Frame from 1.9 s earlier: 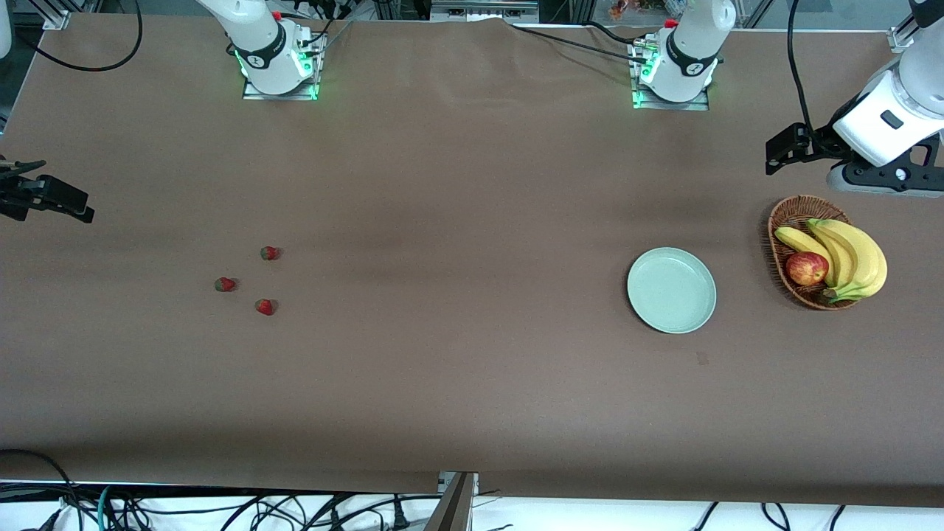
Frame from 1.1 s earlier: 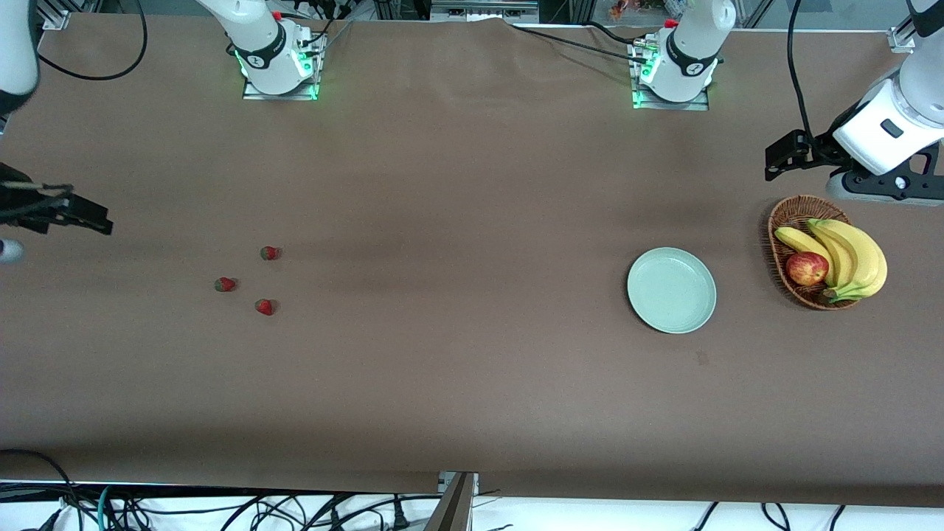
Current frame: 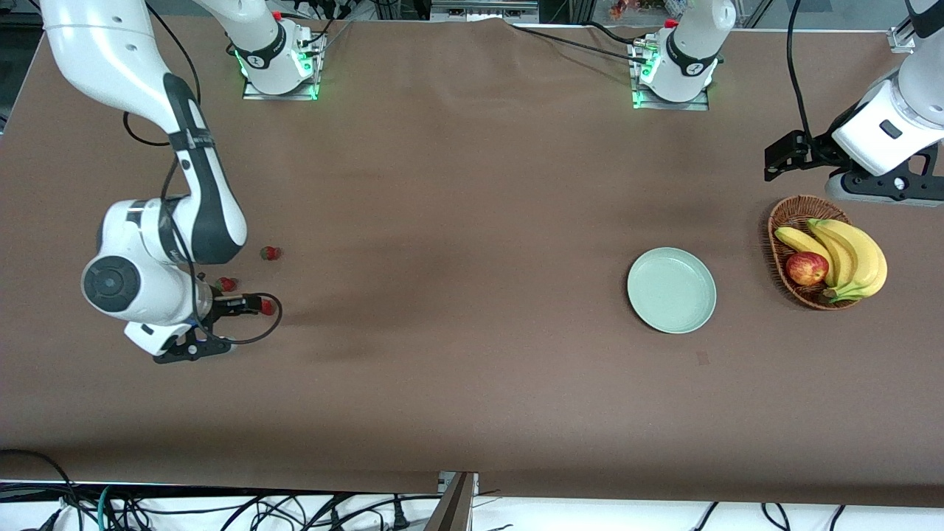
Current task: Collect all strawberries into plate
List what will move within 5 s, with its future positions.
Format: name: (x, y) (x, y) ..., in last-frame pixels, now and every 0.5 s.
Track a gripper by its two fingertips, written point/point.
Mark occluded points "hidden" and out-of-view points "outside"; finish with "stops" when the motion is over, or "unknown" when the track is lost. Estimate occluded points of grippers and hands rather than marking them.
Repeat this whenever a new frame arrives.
red strawberry: (265, 307) (265, 307) (266, 307) (268, 309) (316, 310) hidden hidden (510, 270) stops
robot's left gripper: (766, 175)/(826, 180) (764, 175)/(824, 180) (764, 174)/(824, 180) (763, 173)/(823, 178) (763, 173)/(823, 178) (763, 173)/(823, 178) (764, 173)/(824, 179) (764, 173)/(824, 179) (737, 192)/(792, 199) (612, 237)/(659, 246) (525, 266)/(567, 265)
robot's right gripper: (208, 317)/(252, 310) (234, 312)/(274, 305) (240, 308)/(278, 302) (253, 307)/(269, 305) (292, 315)/(306, 314) (423, 286)/(437, 289) (501, 264)/(514, 265) (464, 282)/(498, 286) (327, 333)/(369, 335) (267, 327)/(307, 325) (257, 288)/(296, 286)

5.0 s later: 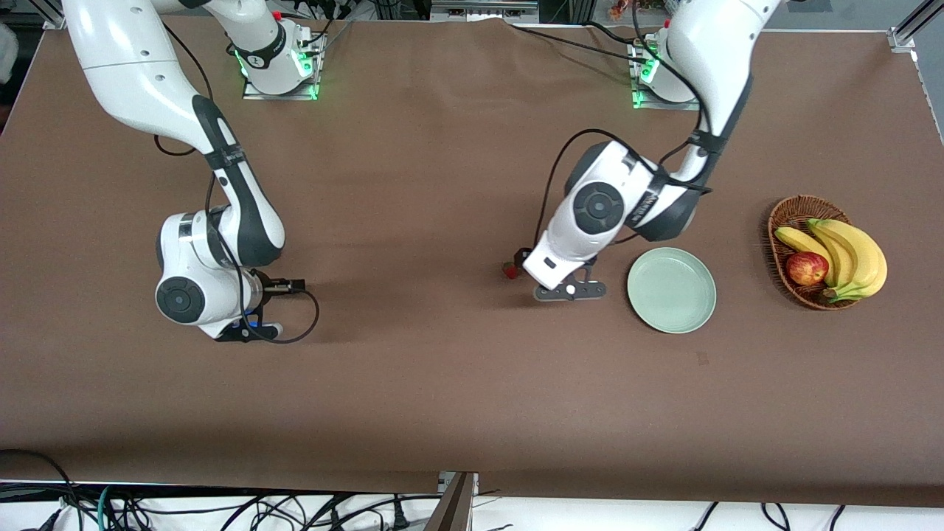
red strawberry: (510, 270) hidden hidden hidden hidden hidden hidden hidden hidden hidden (664, 273)
robot's left gripper: (523, 266)/(564, 265) (493, 268)/(531, 263) (492, 273)/(526, 268) (502, 273)/(515, 272) (551, 282)/(565, 281) (627, 298)/(642, 300) (648, 306)/(662, 309) (645, 305)/(676, 313) (625, 301)/(666, 311) (536, 277)/(577, 279) (516, 281)/(554, 281)
robot's right gripper: (257, 286)/(296, 284) (251, 258)/(289, 256) (258, 252)/(285, 250) (264, 256)/(278, 256) (314, 287)/(328, 288) (402, 295)/(415, 299) (497, 282)/(510, 285) (521, 273)/(539, 276) (400, 315)/(441, 318) (266, 325)/(306, 321) (208, 319)/(248, 313)

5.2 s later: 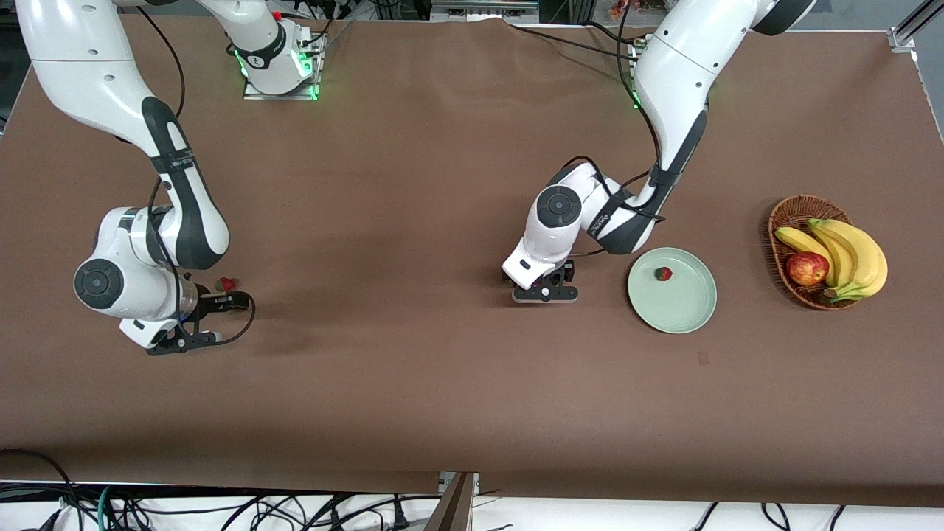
red strawberry: (226, 285) (226, 285) hidden hidden hidden hidden (525, 268) (525, 268) (525, 268) hidden hidden
robot's left gripper: (513, 282)/(549, 283) (526, 288)/(539, 288) (583, 304)/(597, 306) (659, 312)/(674, 317) (656, 313)/(676, 321) (639, 308)/(678, 323) (617, 304)/(658, 317) (596, 299)/(636, 308) (534, 285)/(574, 287) (487, 274)/(525, 269) (506, 279)/(544, 275)
robot's right gripper: (203, 313)/(243, 306) (209, 294)/(246, 288) (222, 289)/(237, 286) (241, 293)/(256, 292) (369, 300)/(383, 302) (487, 285)/(500, 289) (515, 273)/(533, 278) (377, 307)/(418, 312) (238, 302)/(283, 298) (125, 259)/(179, 255) (71, 205)/(131, 204)

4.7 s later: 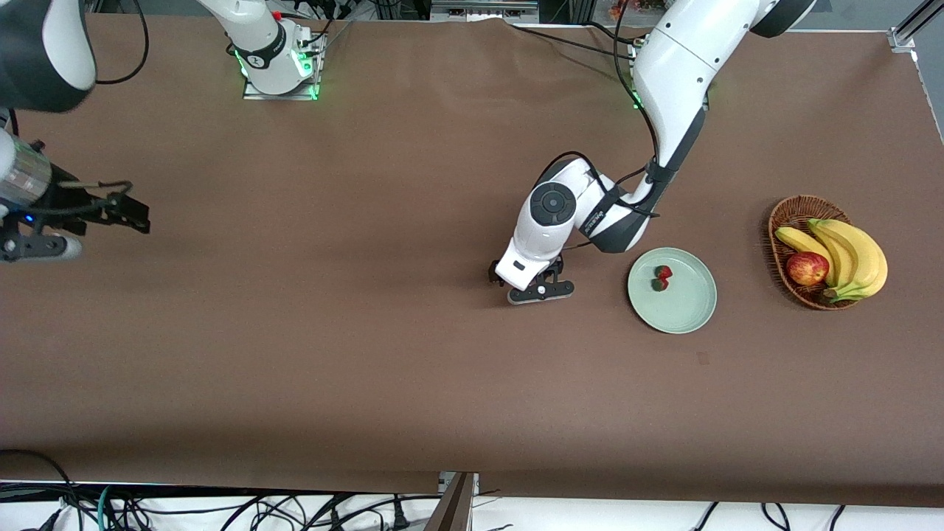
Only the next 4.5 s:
robot's left gripper: (498, 281)/(536, 276) (508, 277)/(538, 274) (517, 277)/(530, 276) (570, 293)/(585, 293) (648, 303)/(665, 308) (635, 301)/(677, 313) (663, 278)/(714, 289) (726, 216)/(786, 221) (771, 200)/(833, 203) (780, 204)/(840, 206)
robot's right gripper: (88, 231)/(146, 229) (72, 199)/(132, 198) (32, 169)/(96, 171) (50, 165)/(111, 166) (52, 169)/(111, 171) stops

